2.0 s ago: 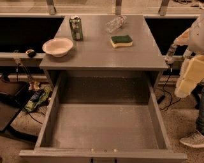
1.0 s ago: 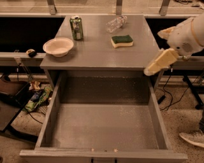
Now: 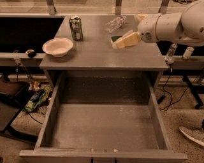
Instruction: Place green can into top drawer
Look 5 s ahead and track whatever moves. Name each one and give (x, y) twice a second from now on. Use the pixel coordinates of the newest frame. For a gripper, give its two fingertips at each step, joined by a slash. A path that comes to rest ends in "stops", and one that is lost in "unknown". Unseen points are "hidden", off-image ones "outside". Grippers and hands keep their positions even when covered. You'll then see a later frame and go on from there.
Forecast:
green can: (76, 28) (76, 28) (76, 28) (77, 28) (76, 28) (73, 27) (74, 24) (78, 20) (81, 16) (91, 5) (92, 21)
robot gripper with yellow fingers: (114, 46)/(135, 17) (108, 43)/(130, 15) (91, 31)/(113, 11) (75, 30)/(96, 12) (62, 30)/(82, 14) (57, 27)/(76, 14) (58, 22)/(76, 11) (63, 17)/(79, 7) (68, 12)/(82, 3) (79, 3)/(93, 1) (80, 16)/(96, 14)

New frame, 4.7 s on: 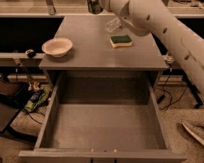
green can: (94, 1) (91, 32) (98, 66) (104, 86) (98, 92) (91, 91) (91, 91) (92, 91) (94, 92) stops
robot gripper with yellow fingers: (82, 0)/(96, 0) (79, 24)/(95, 20) (86, 55)/(102, 51) (93, 80)/(107, 74) (88, 88)/(101, 80) (81, 87)/(93, 79) (80, 88)/(93, 79) (78, 91)/(95, 77) (75, 95)/(102, 75) (77, 102)/(104, 81) (77, 122)/(104, 101)

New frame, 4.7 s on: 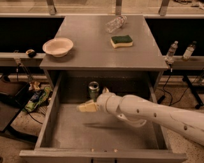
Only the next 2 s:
robot gripper with yellow fingers: (77, 109)/(105, 88) (76, 128)/(103, 108) (76, 132)/(103, 111) (79, 123)/(105, 100) (88, 105)/(113, 80)

